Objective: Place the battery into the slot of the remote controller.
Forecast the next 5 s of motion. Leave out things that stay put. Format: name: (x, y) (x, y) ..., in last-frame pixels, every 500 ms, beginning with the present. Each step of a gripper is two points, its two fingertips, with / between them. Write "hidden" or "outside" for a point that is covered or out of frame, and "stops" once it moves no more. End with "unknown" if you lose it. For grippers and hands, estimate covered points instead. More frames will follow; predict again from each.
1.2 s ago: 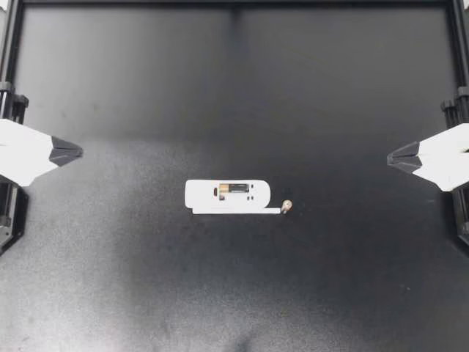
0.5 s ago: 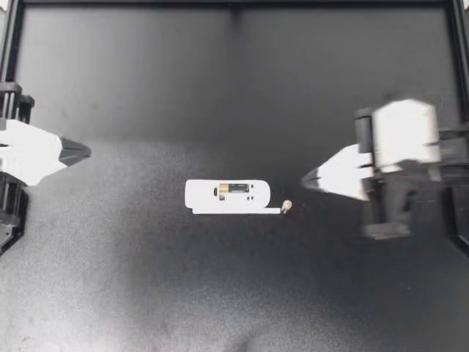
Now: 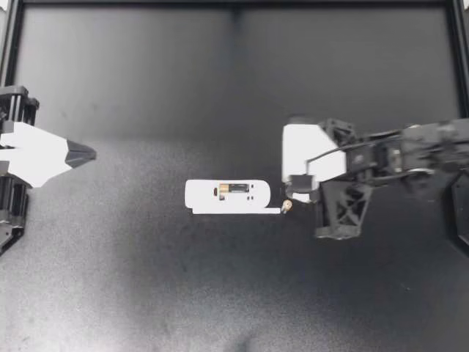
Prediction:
black and copper battery: (286, 208) (286, 208) (286, 208) (285, 208) (275, 201) (257, 192) (244, 189) (241, 192) (239, 194) stops
robot's left gripper: (78, 155)/(78, 155) (79, 156)/(79, 156) (81, 157)/(81, 157) (81, 157)/(81, 157) (98, 163)/(98, 163) (154, 173)/(154, 173) (183, 184)/(183, 184) (187, 190)/(187, 190) stops
robot's right gripper: (293, 200)/(293, 189) (290, 218)/(290, 187) (288, 221)/(288, 192) (289, 214)/(289, 200) (286, 207)/(286, 196) (264, 185)/(265, 174) (256, 193)/(257, 182) (251, 196)/(252, 186) (250, 198)/(251, 188) (250, 201)/(250, 191) (250, 209)/(252, 184)

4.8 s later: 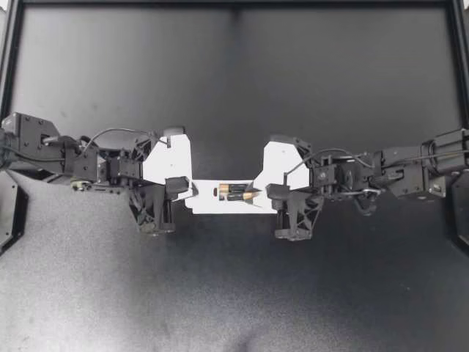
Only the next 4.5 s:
robot's left gripper: (186, 191)/(186, 191) (186, 191)/(186, 191) (186, 191)/(186, 191) (185, 192)/(185, 192) (185, 192)/(185, 192) (188, 192)/(188, 192) (188, 191)/(188, 191) (217, 188)/(217, 188) (231, 193)/(231, 193) (222, 190)/(222, 190)
robot's right gripper: (252, 202)/(253, 191) (244, 211)/(247, 184) (267, 185)/(271, 184) (263, 196)/(264, 196) (260, 195)/(262, 195) (252, 197)/(253, 197) (255, 199)/(257, 199) (277, 176)/(278, 175) (284, 176)/(286, 175) (281, 175)/(282, 173)

